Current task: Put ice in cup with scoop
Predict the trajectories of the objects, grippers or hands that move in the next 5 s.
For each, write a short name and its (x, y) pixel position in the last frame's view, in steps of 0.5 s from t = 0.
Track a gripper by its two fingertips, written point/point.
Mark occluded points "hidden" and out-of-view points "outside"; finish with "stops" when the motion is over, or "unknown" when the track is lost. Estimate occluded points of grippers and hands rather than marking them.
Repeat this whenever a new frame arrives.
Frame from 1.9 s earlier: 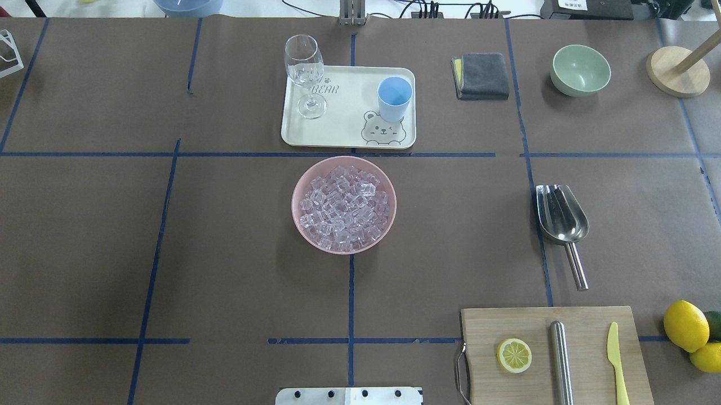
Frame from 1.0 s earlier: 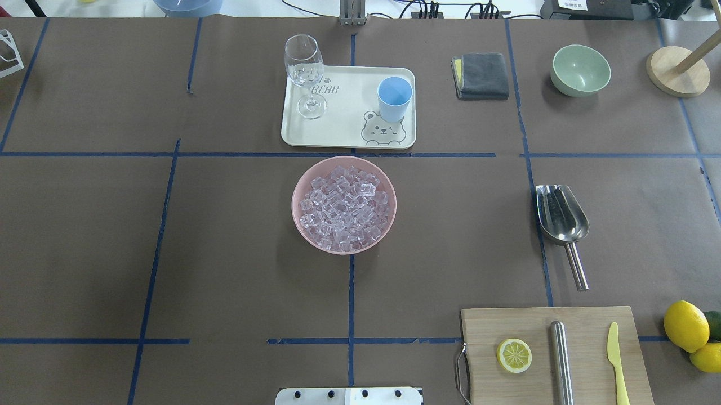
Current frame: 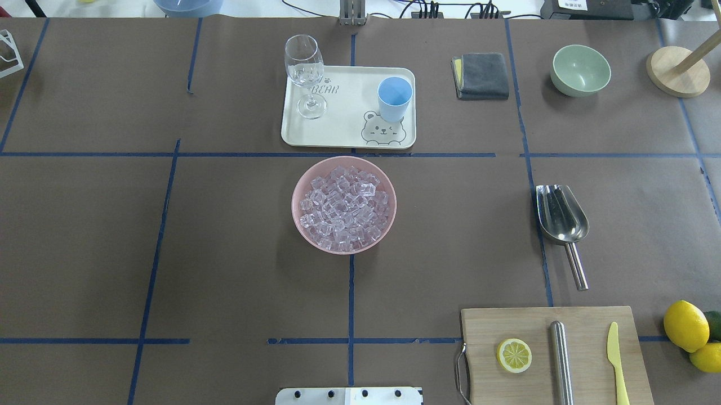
robot's left gripper: outside (17, 58)/(41, 92) (147, 121)/(154, 161) (230, 165)/(231, 206) (272, 181)/(272, 221) (288, 187)/(288, 227) (291, 201)/(290, 240) stops
robot's right gripper: outside outside outside (679, 168)/(720, 158) (637, 169)/(679, 162) (602, 184)/(643, 179) (590, 199)/(631, 196) (560, 233)/(603, 231) (555, 259)/(593, 256) (559, 274)/(591, 271) (559, 283)/(584, 280)

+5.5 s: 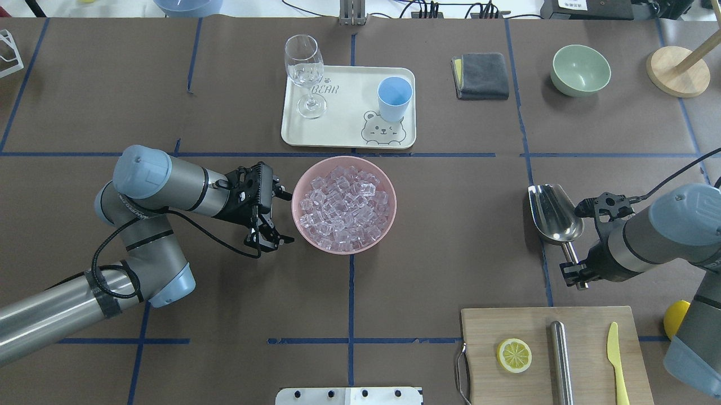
metal ice scoop: (559, 226) (548, 212) (524, 191) (466, 187) (431, 201) (413, 211) hidden hidden hidden hidden hidden
robot's right gripper: (565, 282)/(576, 281) (568, 270)/(577, 267) (559, 244)/(568, 238) (508, 242)/(518, 234) (484, 255)/(493, 246) (466, 252)/(475, 242) (447, 243)/(455, 232) (455, 241)/(462, 229) (447, 235)/(454, 223) (437, 229)/(443, 219) (429, 231)/(434, 220)

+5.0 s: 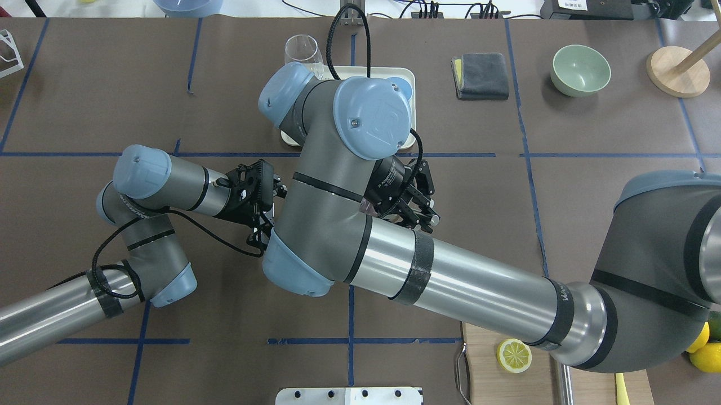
metal ice scoop: hidden hidden (365, 216) (363, 226) (358, 227) (353, 222) (354, 211) (379, 177) (403, 144) hidden hidden
robot's right gripper: (429, 230)/(435, 220) (419, 233)/(424, 223) (425, 239)/(430, 229) (430, 249)/(434, 239) (422, 251)/(426, 242) (421, 251)/(425, 242) (418, 244)/(422, 234) (429, 224)/(434, 215) (461, 196)/(468, 187) (478, 159)/(486, 151) (474, 127)/(482, 120)

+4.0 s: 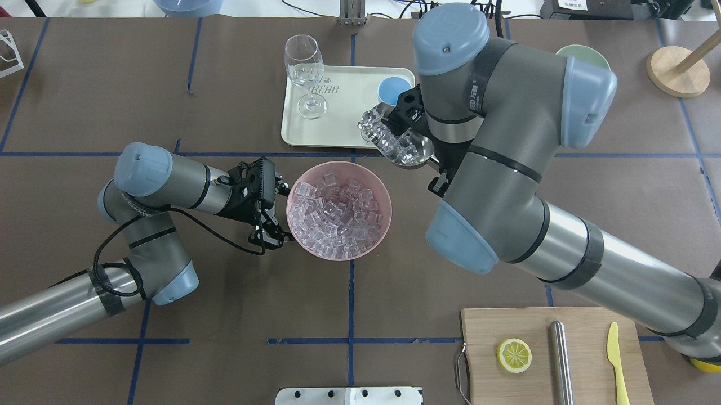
robot's right gripper: (460, 197)/(467, 188) (478, 160)/(487, 152) (473, 128)/(481, 120) (494, 116)/(500, 107) (508, 114)/(515, 104) (518, 111)/(524, 102) (523, 108)/(528, 98) (523, 106)/(529, 96) (524, 103)/(530, 93) (537, 82)/(545, 74) (591, 115)/(602, 109)

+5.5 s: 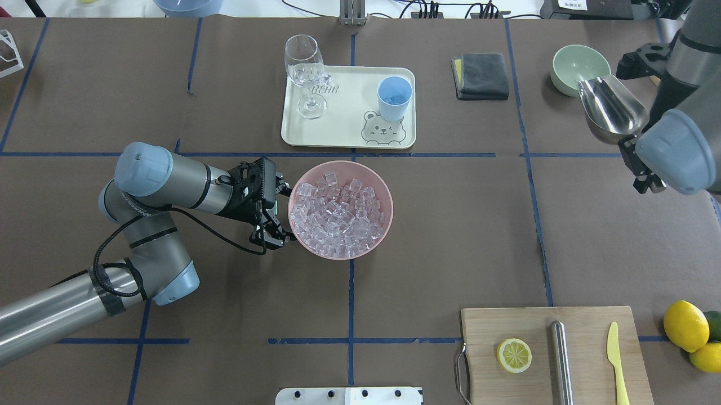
metal ice scoop: (618, 121) (628, 171) (604, 210) (581, 219) (561, 226) stops
robot's left gripper: (297, 199)/(297, 238) (299, 198)/(299, 238) (299, 198)/(299, 237) (300, 197)/(300, 237) (300, 197)/(299, 237) (301, 196)/(301, 236) (300, 194)/(300, 234) (296, 190)/(297, 229) (274, 171)/(276, 210) (209, 115)/(217, 153) (116, 50)/(130, 90)
robot's right gripper: (638, 193)/(651, 190) (635, 241)/(647, 241) (602, 276)/(613, 276) (581, 289)/(592, 289) (562, 287)/(573, 287) (546, 258)/(587, 256) (573, 183)/(618, 177) (685, 138)/outside outside outside outside

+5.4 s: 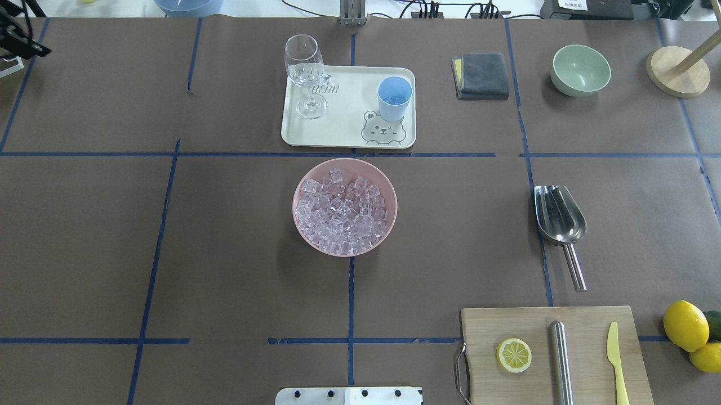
robot's left gripper: (18, 16)/(43, 53) outside outside outside outside outside outside outside outside stops

